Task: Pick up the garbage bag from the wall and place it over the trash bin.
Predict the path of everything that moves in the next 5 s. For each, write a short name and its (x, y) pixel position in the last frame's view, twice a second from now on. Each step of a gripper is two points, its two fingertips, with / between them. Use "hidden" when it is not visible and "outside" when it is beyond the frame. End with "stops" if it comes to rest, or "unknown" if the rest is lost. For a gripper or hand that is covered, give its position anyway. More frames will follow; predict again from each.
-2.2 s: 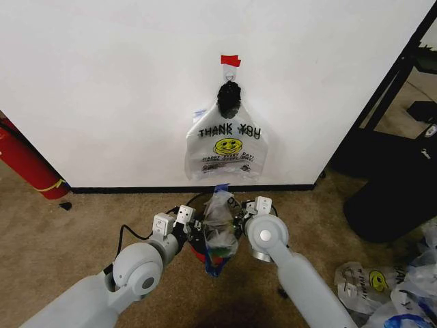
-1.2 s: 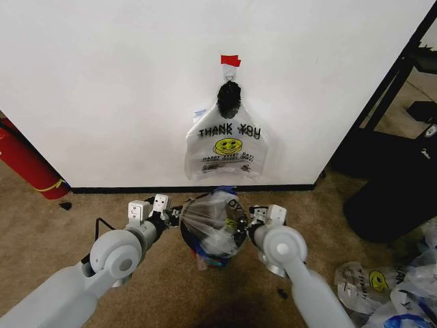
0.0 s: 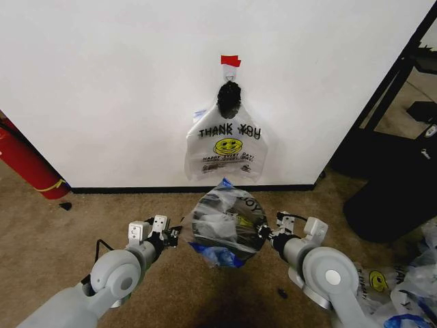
clear plastic bag with blue handles: (225, 224) (239, 221) (244, 219) (242, 217) (240, 217) (239, 218) (241, 217) (239, 220) (242, 223) (243, 225) (237, 223)
small round trash bin: (229, 224) (244, 223) (247, 222) (247, 220) (245, 220) (244, 220) (246, 217) (243, 219) (245, 224) (245, 227) (241, 225)
robot's left gripper: (179, 226)/(181, 226) (180, 209)/(196, 210) (194, 226)/(221, 227) (214, 243)/(235, 242) (223, 245)/(229, 245) (224, 247)/(224, 247) (214, 256)/(214, 256) (213, 260)/(213, 260) (193, 251)/(208, 252) (189, 221)/(218, 224) (193, 191)/(219, 192)
robot's right gripper: (258, 226)/(258, 225) (277, 226)/(277, 226) (276, 225)/(276, 225) (272, 225)/(272, 225) (271, 226)/(270, 226) (271, 226)/(271, 225) (272, 222)/(272, 222) (270, 224)/(270, 224) (273, 225)/(273, 225) (275, 219)/(275, 219) (269, 210)/(269, 210)

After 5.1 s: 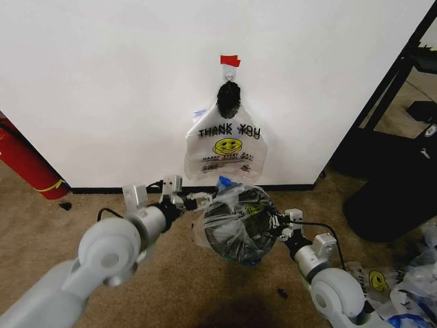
clear plastic bag with blue handles: (236, 223) (231, 222) (226, 223) (224, 222) (223, 222) (221, 224) (219, 226) (219, 226) (221, 224) (223, 221) (226, 218)
small round trash bin: (240, 224) (235, 224) (231, 225) (228, 224) (227, 225) (224, 227) (221, 230) (220, 230) (222, 226) (224, 222) (226, 218)
robot's left gripper: (191, 191)/(216, 190) (193, 177)/(214, 172) (200, 180)/(213, 177) (208, 177)/(209, 176) (209, 173)/(209, 173) (205, 171)/(205, 171) (209, 178)/(209, 178) (200, 176)/(206, 176) (180, 172)/(202, 174) (204, 211)/(213, 215) (213, 212)/(213, 212)
robot's right gripper: (267, 206)/(266, 206) (261, 202)/(261, 202) (257, 203)/(257, 203) (254, 203)/(254, 203) (252, 202)/(252, 202) (248, 203)/(248, 203) (245, 205)/(245, 205) (245, 205)/(245, 205) (249, 210)/(249, 210) (250, 210)/(250, 210) (253, 208)/(253, 208)

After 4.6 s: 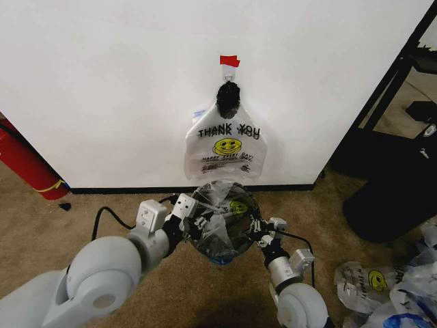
robot's left gripper: (206, 209)/(211, 212) (219, 214)/(219, 214) (221, 206)/(221, 206) (223, 211)/(223, 211) (222, 212)/(222, 212) (221, 213)/(221, 213) (219, 212)/(219, 212) (226, 214)/(226, 214) (235, 223)/(235, 223) (233, 220)/(233, 220) (227, 215)/(228, 215)

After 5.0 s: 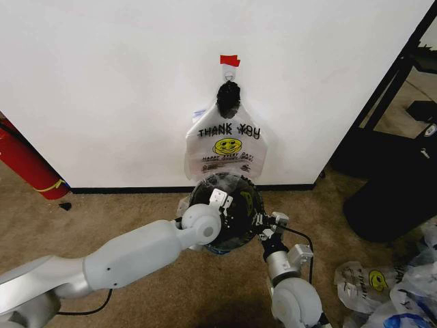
clear plastic bag with blue handles: (224, 213) (223, 214) (222, 215) (224, 214) (228, 213) (232, 213) stops
small round trash bin: (226, 213) (225, 215) (223, 216) (225, 215) (229, 214) (233, 214) stops
robot's left gripper: (227, 215)/(228, 215) (238, 209)/(238, 209) (235, 206)/(235, 206) (233, 207)/(233, 207) (240, 214)/(244, 216) (204, 184)/(224, 189) (188, 193)/(216, 207) (181, 194)/(207, 206) (179, 186)/(206, 197) (173, 183)/(199, 193) (171, 184)/(197, 193)
robot's right gripper: (255, 203)/(255, 203) (254, 205)/(254, 205) (252, 204)/(252, 204) (253, 203)/(253, 203) (256, 205)/(255, 205) (261, 207)/(261, 207) (266, 208)/(266, 208) (264, 208)/(264, 208) stops

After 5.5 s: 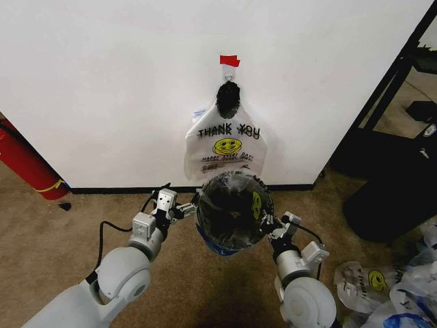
clear plastic bag with blue handles: (234, 213) (237, 213) (234, 220) (224, 227) (220, 231) stops
small round trash bin: (235, 213) (238, 214) (234, 222) (224, 228) (220, 232) stops
robot's left gripper: (171, 185)/(197, 193) (168, 190)/(195, 199) (140, 186)/(171, 187) (123, 199)/(157, 194) (127, 200)/(160, 196) (128, 200)/(162, 196) (131, 201)/(165, 198) (152, 204)/(186, 207) (185, 212)/(217, 223) (136, 200)/(169, 198) (119, 203)/(153, 200)
robot's right gripper: (264, 206)/(264, 205) (269, 208)/(269, 208) (262, 221)/(262, 221) (251, 220)/(251, 220) (253, 224)/(247, 221) (262, 227)/(244, 219) (267, 229)/(246, 221) (255, 231)/(239, 220) (256, 227)/(241, 216) (328, 205)/(297, 201) (373, 224)/(329, 217)

